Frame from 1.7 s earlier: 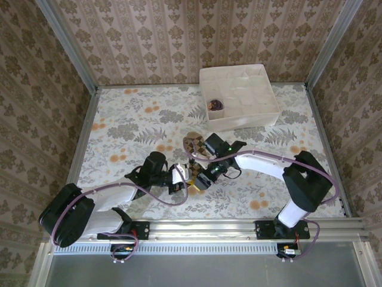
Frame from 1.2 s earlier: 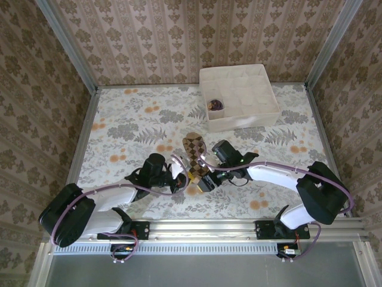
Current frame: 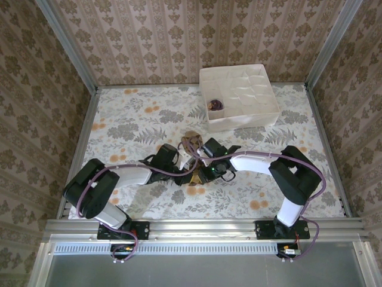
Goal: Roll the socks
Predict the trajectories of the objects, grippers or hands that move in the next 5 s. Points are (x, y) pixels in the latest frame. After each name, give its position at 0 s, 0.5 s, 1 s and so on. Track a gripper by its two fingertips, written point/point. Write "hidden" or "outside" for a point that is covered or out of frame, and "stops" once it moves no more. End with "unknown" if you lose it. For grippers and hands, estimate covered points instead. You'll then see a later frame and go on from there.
brown argyle socks: (194, 157) (194, 156) (195, 155) (196, 154) (199, 154) (202, 157) stops
robot's left gripper: (192, 177)/(192, 177) (189, 173)/(191, 181) (192, 181)/(193, 191) (196, 175)/(197, 185) (199, 178)/(199, 179) (200, 185)/(200, 185) (201, 181)/(201, 181) (200, 183)/(200, 183) (199, 180)/(199, 180) (198, 178)/(199, 178) (199, 173)/(199, 179)
robot's right gripper: (202, 178)/(206, 177) (203, 178)/(206, 176) (204, 177)/(207, 175) (205, 177)/(208, 176) (207, 177)/(211, 176) (214, 174)/(220, 173) (204, 177)/(208, 176) (203, 181)/(208, 180) (203, 180)/(208, 179) (205, 178)/(206, 178) (206, 177)/(206, 177)

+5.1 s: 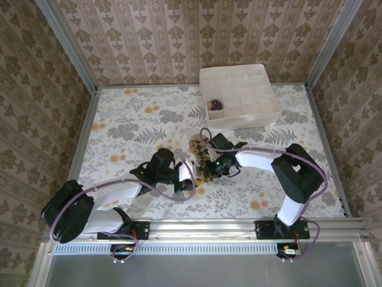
brown argyle socks: (202, 157) (202, 157) (205, 157) (207, 158) (212, 159) (215, 163) stops
robot's left gripper: (199, 177)/(200, 183) (197, 179)/(197, 187) (199, 177)/(199, 187) (203, 179)/(203, 184) (206, 183)/(206, 184) (211, 186)/(211, 186) (211, 185)/(211, 186) (212, 185)/(212, 186) (212, 184)/(212, 184) (212, 184)/(212, 184) (207, 180)/(208, 183)
robot's right gripper: (206, 177)/(206, 177) (205, 178)/(206, 178) (205, 180)/(205, 180) (207, 183)/(207, 183) (210, 177)/(217, 180) (221, 181)/(229, 183) (220, 182)/(228, 184) (220, 181)/(227, 182) (221, 182)/(227, 183) (217, 183)/(221, 184) (217, 182)/(217, 182)

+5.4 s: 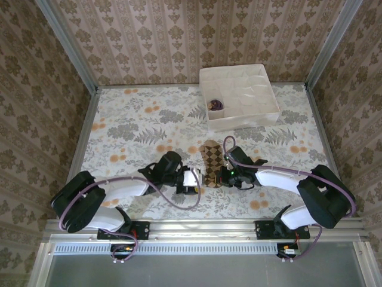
robot's left gripper: (201, 177)/(201, 188) (206, 178)/(205, 190) (208, 181)/(208, 187) (208, 183)/(208, 186) (211, 188)/(211, 190) (213, 188)/(213, 189) (213, 187)/(213, 188) (210, 184)/(211, 187) (208, 176)/(208, 188) (211, 182)/(209, 193) (214, 184)/(214, 185)
robot's right gripper: (217, 182)/(217, 182) (217, 182)/(217, 182) (218, 183)/(218, 183) (218, 181)/(222, 182) (221, 178)/(228, 180) (220, 181)/(227, 183) (219, 184)/(226, 186) stops

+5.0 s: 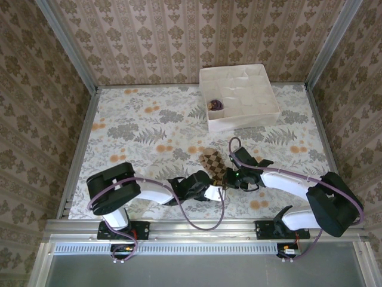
robot's left gripper: (214, 184)/(214, 185) (215, 183)/(215, 184) (214, 187)/(214, 187) (211, 188)/(211, 189) (211, 188)/(212, 189) (210, 187)/(211, 189) (204, 182)/(205, 190) (204, 180)/(204, 188) (205, 180)/(206, 190) (204, 181)/(205, 192) (208, 181)/(209, 192)
robot's right gripper: (224, 184)/(224, 184) (224, 180)/(230, 182) (224, 179)/(232, 181) (223, 179)/(232, 181) (218, 184)/(224, 185) (219, 184)/(220, 184) (217, 183)/(218, 183) stops

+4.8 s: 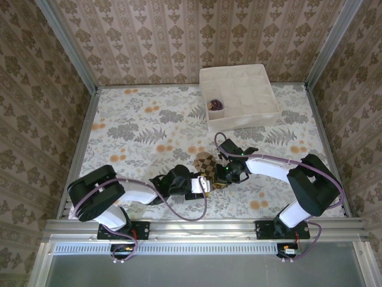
robot's left gripper: (207, 179)/(208, 191) (209, 186)/(209, 187) (207, 190)/(207, 190) (207, 189)/(207, 189) (212, 188)/(212, 188) (215, 187)/(215, 187) (217, 178)/(217, 179) (217, 177)/(217, 177) (210, 173)/(214, 177) (216, 172)/(218, 182) (218, 171)/(220, 181)
robot's right gripper: (216, 183)/(217, 183) (216, 183)/(218, 183) (217, 174)/(221, 175) (208, 175)/(209, 176) (207, 173)/(208, 174) (215, 168)/(219, 168) (226, 171)/(235, 173) (224, 172)/(232, 174) (224, 172)/(229, 173) stops

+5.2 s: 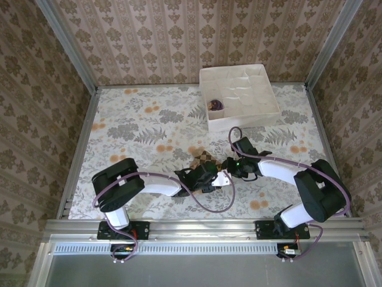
robot's left gripper: (217, 171)/(219, 180) (218, 176)/(218, 176) (218, 177)/(218, 178) (214, 185)/(214, 185) (212, 185)/(212, 186) (214, 181)/(214, 181) (214, 179)/(214, 179) (212, 177)/(212, 177) (212, 177)/(212, 177) (208, 176)/(209, 178) (197, 169)/(206, 184)
robot's right gripper: (223, 171)/(227, 173) (223, 170)/(230, 172) (225, 168)/(233, 170) (211, 164)/(217, 165) (205, 169)/(209, 169) (205, 166)/(210, 167) (211, 160)/(218, 162) (220, 170)/(228, 171) (218, 173)/(225, 175) (215, 172)/(215, 172) (213, 173)/(213, 173)

